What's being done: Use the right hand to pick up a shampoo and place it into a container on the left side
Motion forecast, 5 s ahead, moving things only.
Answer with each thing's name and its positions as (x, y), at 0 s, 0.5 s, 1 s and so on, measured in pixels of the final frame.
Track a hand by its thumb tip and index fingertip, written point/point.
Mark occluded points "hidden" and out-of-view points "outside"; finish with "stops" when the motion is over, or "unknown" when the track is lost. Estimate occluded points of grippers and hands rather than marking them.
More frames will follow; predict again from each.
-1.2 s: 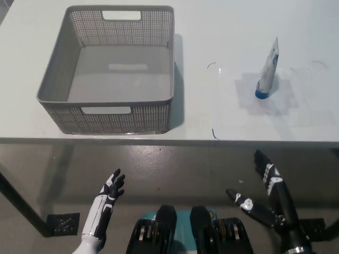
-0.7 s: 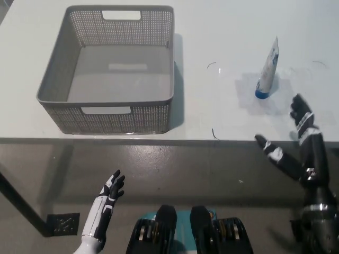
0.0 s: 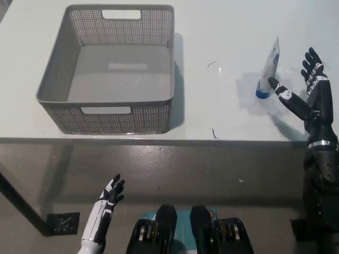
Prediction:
white shampoo tube with blue cap: (268, 72) (268, 72) (268, 72) (268, 72) (275, 74) (284, 79) (280, 59) (237, 20) (162, 22) (128, 47) (142, 69)
left robot hand: (118, 185)/(119, 175) (118, 185)/(119, 175) (118, 188)/(119, 178) (118, 189)/(119, 178) (118, 188)/(119, 177) (119, 187)/(120, 176) (119, 186)/(120, 176) (119, 186)/(120, 176) (121, 188)/(122, 177) (123, 185)/(124, 174) (124, 181)/(126, 171)
right robot hand: (269, 78)/(310, 48) (261, 73)/(297, 49) (251, 74)/(282, 55) (247, 70)/(278, 55) (258, 67)/(271, 55) (272, 65)/(275, 53) (269, 43)/(275, 30) (224, 5)/(230, 0) (144, 5)/(148, 0) (110, 27)/(106, 13) (116, 37)/(118, 19)

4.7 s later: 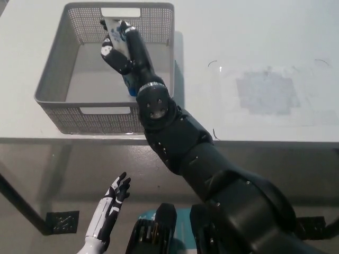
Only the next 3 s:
white shampoo tube with blue cap: (125, 57) (153, 77) (164, 85) stops
left robot hand: (124, 183)/(126, 173) (125, 181)/(126, 171) (125, 180)/(128, 170) (126, 181)/(128, 171) (125, 182)/(127, 172) (124, 178)/(126, 168) (122, 175)/(124, 165)
right robot hand: (108, 38)/(101, 22) (122, 36)/(129, 16) (123, 36)/(141, 10) (132, 5)/(154, 1) (196, 0)/(225, 0) (238, 80)/(279, 43) (245, 149)/(285, 100)

